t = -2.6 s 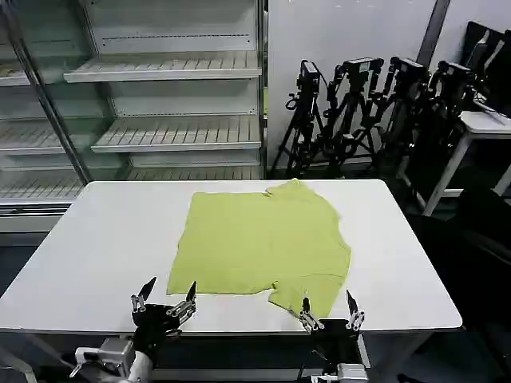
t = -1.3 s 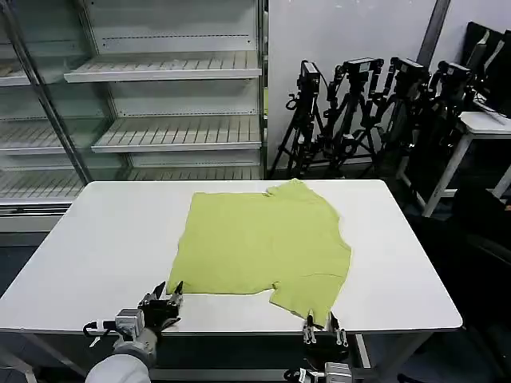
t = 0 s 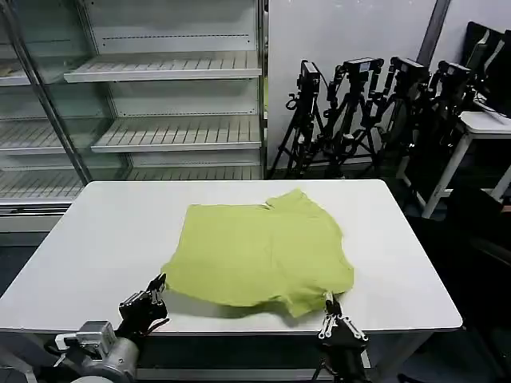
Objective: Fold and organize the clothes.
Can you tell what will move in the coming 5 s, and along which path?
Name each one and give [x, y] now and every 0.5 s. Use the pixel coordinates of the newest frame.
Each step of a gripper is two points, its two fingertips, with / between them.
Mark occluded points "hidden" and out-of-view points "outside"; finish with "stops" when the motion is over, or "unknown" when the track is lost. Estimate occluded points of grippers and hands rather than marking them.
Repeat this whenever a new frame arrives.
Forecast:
lime green t-shirt: [263, 253] [265, 245] [264, 241] [264, 241] [265, 241] [265, 241] [265, 241] [265, 242] [264, 247] [265, 260] [265, 267]
robot's left gripper: [161, 270]/[162, 270] [168, 258]/[169, 258] [173, 246]/[174, 246] [178, 249]/[180, 249] [159, 249]/[188, 248] [163, 261]/[191, 259] [181, 267]/[181, 267] [182, 269]/[183, 269] [178, 270]/[179, 270] [171, 280]/[172, 280] [149, 287]/[181, 287]
robot's right gripper: [331, 284]/[331, 284] [339, 261]/[339, 261] [330, 239]/[330, 239] [320, 237]/[321, 237] [310, 244]/[338, 240] [338, 256]/[368, 256] [347, 268]/[347, 268] [341, 272]/[341, 272] [346, 275]/[346, 275] [349, 290]/[356, 289] [346, 291]/[380, 290]

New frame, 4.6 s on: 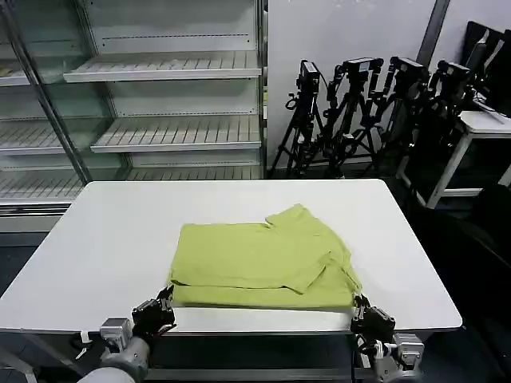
robot's left gripper: [160, 284]/[184, 283] [146, 283]/[179, 283] [157, 264]/[188, 264] [177, 242]/[205, 244] [186, 226]/[212, 228] [179, 221]/[204, 221] [192, 223]/[193, 223] [192, 227]/[193, 227] [189, 223]/[190, 223] [184, 217]/[185, 217] [180, 224]/[181, 224]
robot's right gripper: [338, 293]/[370, 292] [349, 287]/[383, 286] [335, 251]/[367, 250] [318, 220]/[346, 219] [305, 210]/[330, 209] [292, 208]/[316, 209] [296, 209]/[296, 209] [294, 211]/[294, 211] [292, 203]/[292, 203] [302, 193]/[302, 193] [317, 210]/[317, 210]

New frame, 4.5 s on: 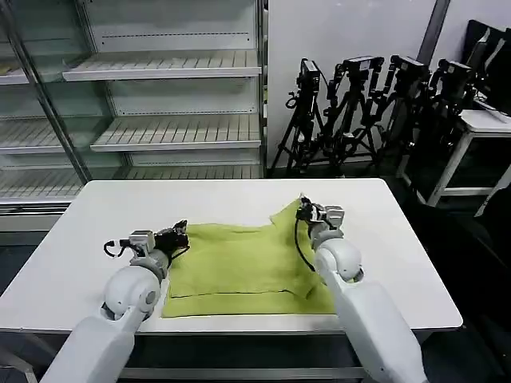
lime green t-shirt: [261, 266] [262, 272] [262, 278] [263, 283] [263, 283] [263, 283] [266, 283] [262, 281] [222, 274] [223, 270] [234, 271]
robot's left gripper: [184, 217]/[185, 217] [180, 224]/[181, 224] [183, 243]/[184, 243] [169, 256]/[197, 262] [160, 258]/[190, 261] [180, 271]/[184, 270] [188, 274]/[189, 274] [185, 270]/[187, 270] [142, 251]/[144, 250] [148, 235]/[149, 234] [208, 231]/[209, 230]
robot's right gripper: [302, 193]/[302, 193] [317, 210]/[317, 210] [331, 235]/[331, 235] [318, 259]/[347, 257] [326, 266]/[356, 264] [336, 278]/[367, 278] [338, 286]/[370, 287] [337, 288]/[369, 290] [339, 285]/[371, 287] [339, 289]/[372, 291] [343, 292]/[376, 295]

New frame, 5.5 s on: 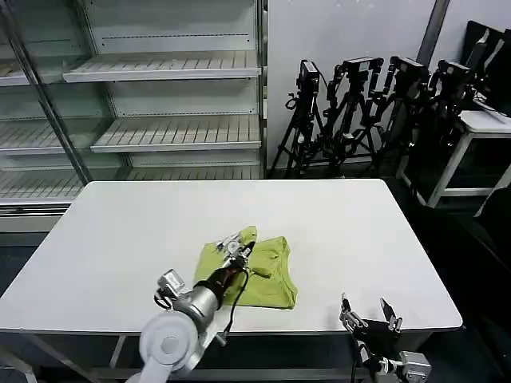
lime green t-shirt: [246, 272] [247, 273] [247, 274] [247, 274] [249, 274] [254, 273] [259, 273] [237, 271] [161, 256] [140, 264] [192, 263]
robot's left gripper: [248, 241]/[252, 238] [257, 249]/[275, 236] [224, 245]/[244, 233] [194, 261]/[215, 252] [205, 268]/[226, 259] [228, 264]/[229, 264] [230, 264]/[230, 263] [219, 256]/[219, 255] [125, 219]/[126, 218] [145, 221]/[147, 221] [226, 244]/[227, 244]
robot's right gripper: [343, 291]/[375, 294] [340, 293]/[372, 296] [333, 291]/[365, 293] [332, 289]/[364, 290] [337, 288]/[369, 289] [340, 290]/[373, 291] [340, 290]/[373, 291] [338, 289]/[371, 290] [330, 283]/[361, 284] stops

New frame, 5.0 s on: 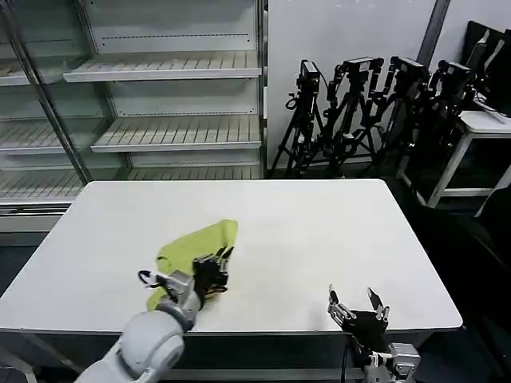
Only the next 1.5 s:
lime green t-shirt: [192, 263] [223, 264] [232, 266] [232, 266]
robot's left gripper: [226, 244]/[227, 244] [253, 234]/[279, 246] [237, 216]/[266, 222] [182, 216]/[215, 218]
robot's right gripper: [331, 283]/[362, 284] [333, 282]/[366, 283] [340, 272]/[374, 273] [341, 262]/[377, 261]

